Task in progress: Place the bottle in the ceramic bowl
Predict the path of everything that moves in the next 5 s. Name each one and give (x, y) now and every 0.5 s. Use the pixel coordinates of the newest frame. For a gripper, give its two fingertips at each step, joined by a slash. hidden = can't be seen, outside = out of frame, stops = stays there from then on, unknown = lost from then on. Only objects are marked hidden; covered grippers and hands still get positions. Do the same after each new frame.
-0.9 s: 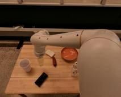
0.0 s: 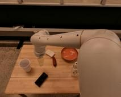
robot's right gripper: (40, 67)/(35, 56) (40, 67)/(35, 56) (40, 67)/(35, 56) (40, 67)/(35, 56) (44, 66)/(39, 55) (56, 68)/(51, 57) (62, 70)/(59, 58) (67, 73)/(64, 60) (70, 75)/(68, 62) (74, 75)/(71, 63) (74, 74)/(72, 62)

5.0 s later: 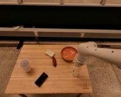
small white bottle: (76, 69) (76, 69) (75, 69) (75, 67) (75, 65) (77, 57) (77, 50) (74, 49) (70, 49) (68, 48) (67, 48)
robot's right gripper: (74, 74)/(72, 62) (75, 74)/(73, 62) (76, 74)/(74, 63) (75, 70)/(74, 67) (73, 64)/(73, 64) (75, 56)/(75, 55) (75, 49)/(75, 48) (72, 49)/(70, 46) (69, 53)/(66, 44) (69, 53)/(64, 43) (69, 53)/(64, 43)

